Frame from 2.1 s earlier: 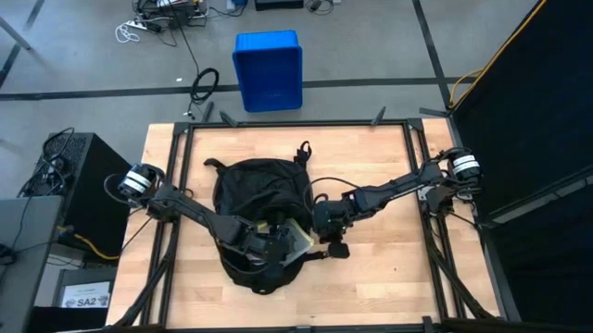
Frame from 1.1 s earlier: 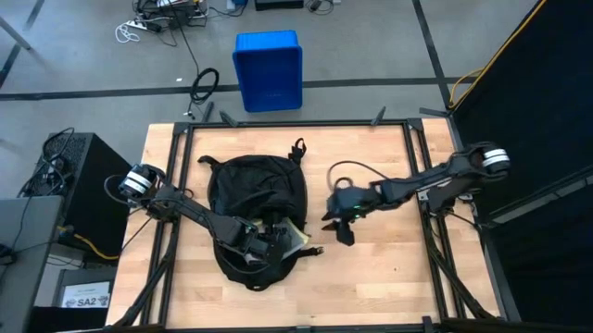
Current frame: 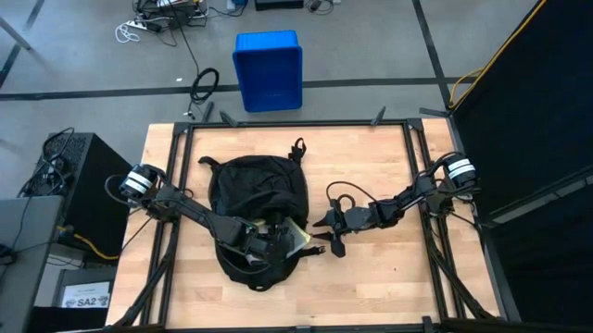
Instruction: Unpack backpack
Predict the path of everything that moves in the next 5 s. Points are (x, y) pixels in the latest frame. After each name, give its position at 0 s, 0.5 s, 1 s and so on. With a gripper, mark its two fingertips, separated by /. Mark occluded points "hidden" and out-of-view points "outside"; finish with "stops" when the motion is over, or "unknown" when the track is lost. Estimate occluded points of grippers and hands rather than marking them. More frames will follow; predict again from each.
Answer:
black backpack: (258, 219) (258, 219) (258, 219) (257, 219) (260, 217) (268, 214) (273, 212) stops
translucent plastic container: (279, 238) (279, 238) (279, 238) (278, 237) (274, 236) (270, 233) stops
robot's left gripper: (294, 240)/(294, 246) (294, 240)/(294, 246) (294, 240)/(294, 245) (294, 240)/(294, 245) (283, 237)/(284, 242) (292, 222)/(293, 228) (296, 238)/(296, 245) (314, 250)/(313, 259) (315, 239)/(314, 258) (323, 241)/(320, 260) (316, 240)/(313, 257)
robot's right gripper: (313, 236)/(313, 228) (309, 238)/(309, 228) (308, 237)/(307, 228) (306, 239)/(306, 237) (309, 249)/(309, 249) (313, 259)/(313, 259) stops

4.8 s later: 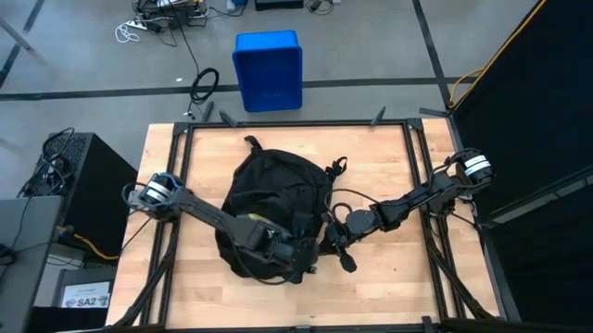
robot's left gripper: (317, 237)/(314, 255) (315, 239)/(314, 255) (318, 241)/(317, 254) (318, 249)/(318, 249) (318, 248)/(318, 248) (325, 248)/(325, 248) (328, 263)/(327, 263) (328, 255)/(324, 266) (332, 256)/(327, 267) (332, 257)/(326, 267) (326, 245)/(321, 254)
robot's right gripper: (314, 256)/(314, 256) (314, 256)/(314, 256) (314, 257)/(314, 257) (318, 260)/(317, 259) (323, 265)/(317, 251) (321, 246)/(318, 231) (321, 246)/(319, 233) (324, 240)/(323, 227) (324, 236)/(323, 223) stops

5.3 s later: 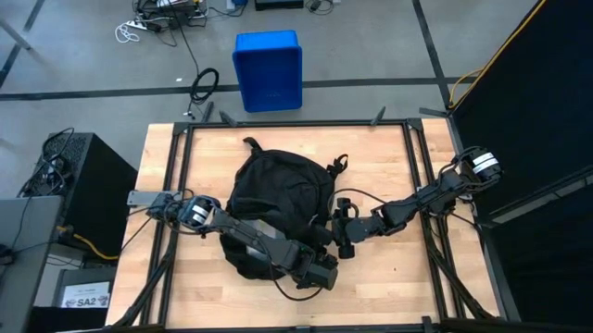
black backpack: (278, 214) (278, 214) (278, 214) (278, 214) (278, 214) (278, 214) (280, 214) (281, 217) (284, 221) (293, 210) (302, 199)
translucent plastic container: (270, 235) (270, 235) (270, 235) (270, 235) (270, 235) (270, 235) (269, 236) (268, 239) (267, 243) (272, 230) (277, 216)
robot's left gripper: (323, 250)/(323, 250) (322, 249)/(322, 249) (324, 253)/(324, 253) (327, 257)/(324, 261) (325, 243)/(319, 254) (322, 246)/(322, 246) (320, 253)/(320, 253) (322, 258)/(322, 258) (324, 257)/(324, 257) (305, 267)/(305, 267) (302, 244)/(302, 244)
robot's right gripper: (324, 235)/(323, 222) (325, 241)/(323, 230) (321, 247)/(318, 233) (318, 245)/(316, 231) (319, 245)/(317, 231) (320, 240)/(319, 227) (321, 237)/(320, 223) (315, 251)/(313, 237) (308, 256)/(306, 248) (326, 223)/(326, 223) (314, 228)/(314, 228)

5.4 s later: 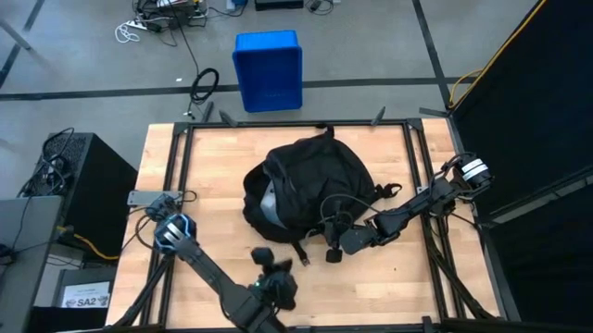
robot's left gripper: (291, 256)/(291, 256) (307, 292)/(307, 292) (310, 264)/(311, 266) (302, 256)/(306, 266) (304, 246)/(309, 254) (303, 242)/(308, 251) (306, 240)/(310, 248) (304, 245)/(308, 254) (307, 243)/(311, 252) (310, 244)/(310, 244) (302, 257)/(302, 257)

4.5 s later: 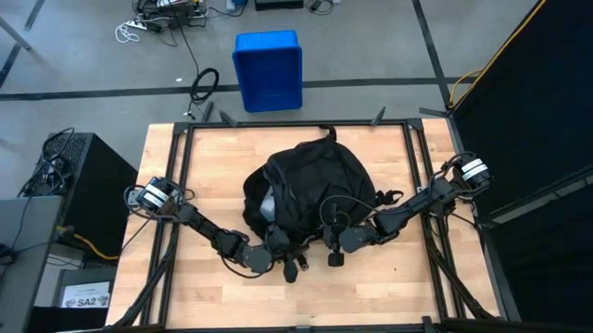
black backpack: (309, 193) (312, 192) (324, 193) (330, 196) (329, 204) (329, 204) (329, 204) (329, 204) (331, 205) (329, 220) (333, 225)
translucent plastic container: (280, 207) (284, 210) (297, 216) (298, 217) hidden hidden hidden hidden hidden hidden hidden
robot's left gripper: (310, 244)/(310, 244) (302, 257)/(302, 257) (292, 259)/(292, 259) (280, 241)/(280, 241) (285, 247)/(285, 247) (286, 249)/(286, 249) (287, 249)/(287, 249) (288, 251)/(288, 251) (288, 249)/(288, 249) (275, 228)/(275, 228) (260, 195)/(260, 195)
robot's right gripper: (313, 235)/(313, 235) (323, 235)/(323, 234) (343, 236)/(343, 236) (342, 246)/(342, 245) (339, 260)/(337, 253) (329, 288)/(324, 279) (304, 279)/(304, 269) (293, 251)/(299, 234) (300, 247)/(300, 247) (314, 285)/(314, 285) (319, 286)/(319, 286)

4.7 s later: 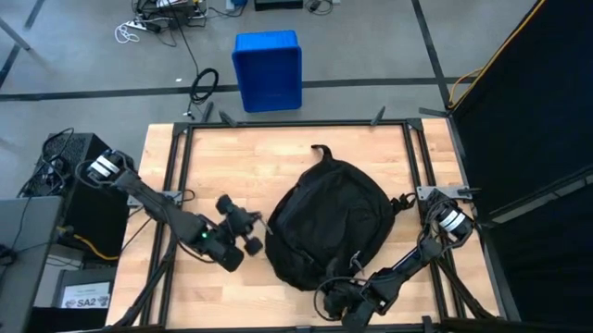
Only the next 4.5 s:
black backpack: (329, 225) (335, 225) (334, 229) (332, 228) (312, 217) (307, 212) (310, 211) (311, 210) (313, 209) (322, 204)
robot's left gripper: (262, 212)/(262, 212) (268, 198)/(268, 198) (268, 200)/(268, 200) (269, 203)/(269, 203) (279, 229)/(279, 229) (286, 235)/(286, 235) (295, 232)/(295, 232) (300, 234)/(300, 234) (305, 235)/(305, 235) (297, 235)/(297, 235)
robot's right gripper: (319, 288)/(319, 288) (323, 289)/(322, 286) (350, 305)/(347, 292) (383, 262)/(383, 261) (372, 200)/(372, 200) (361, 176)/(362, 176) (338, 273)/(338, 271) (313, 263)/(314, 252) (309, 258)/(309, 248) (331, 251)/(331, 251)

